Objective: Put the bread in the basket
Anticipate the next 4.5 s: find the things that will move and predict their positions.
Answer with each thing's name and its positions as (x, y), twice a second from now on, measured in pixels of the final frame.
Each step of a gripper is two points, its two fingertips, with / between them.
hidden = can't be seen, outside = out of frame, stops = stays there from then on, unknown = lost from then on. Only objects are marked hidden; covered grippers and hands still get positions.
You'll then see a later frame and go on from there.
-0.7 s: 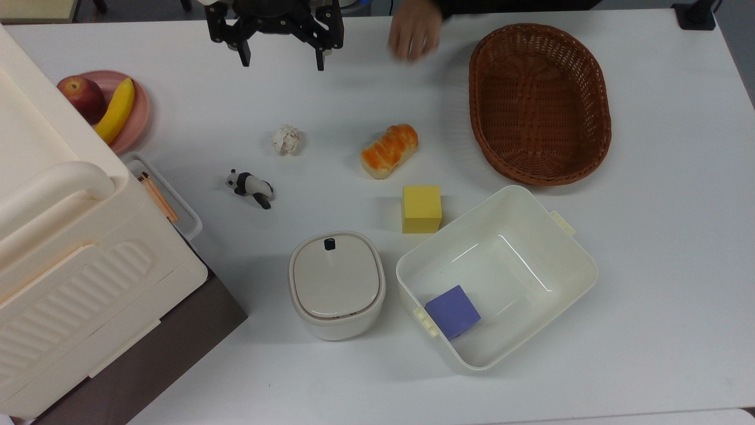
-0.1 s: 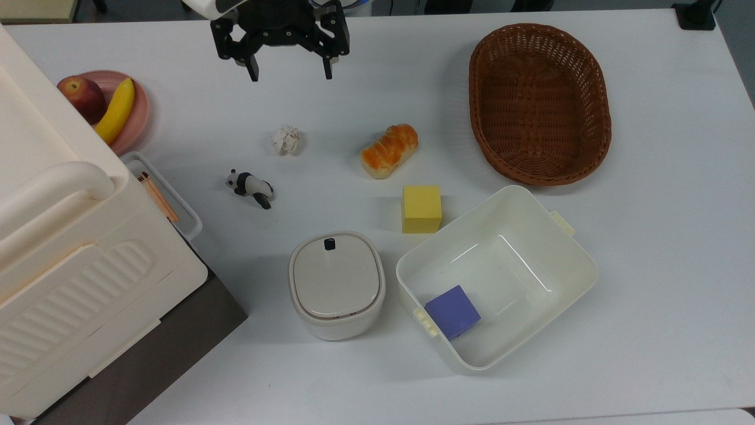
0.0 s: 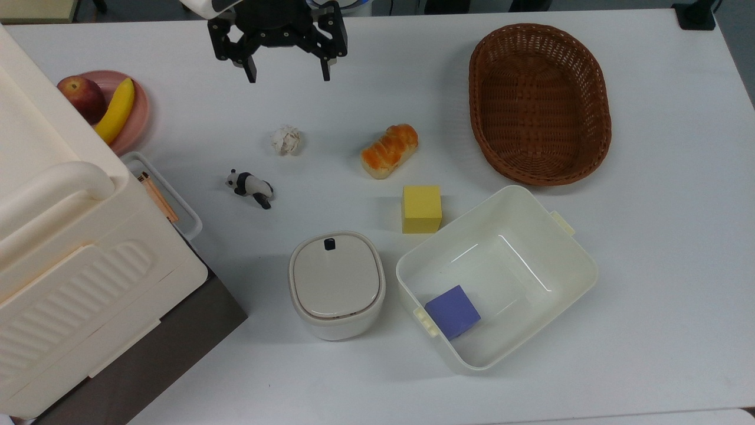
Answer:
golden bread roll: (389, 151) (389, 151) (389, 151) (389, 151) (389, 151) (389, 151) (392, 151) (408, 127) (478, 78) (537, 108)
gripper: (255, 79)/(323, 77) (258, 92)/(324, 89) (267, 96)/(328, 92) (266, 98)/(325, 92) (335, 85)/(389, 78) (361, 108)/(409, 126) (375, 148)/(415, 167) (399, 128)/(413, 134) (484, 70)/(493, 72) (501, 61)/(543, 70)

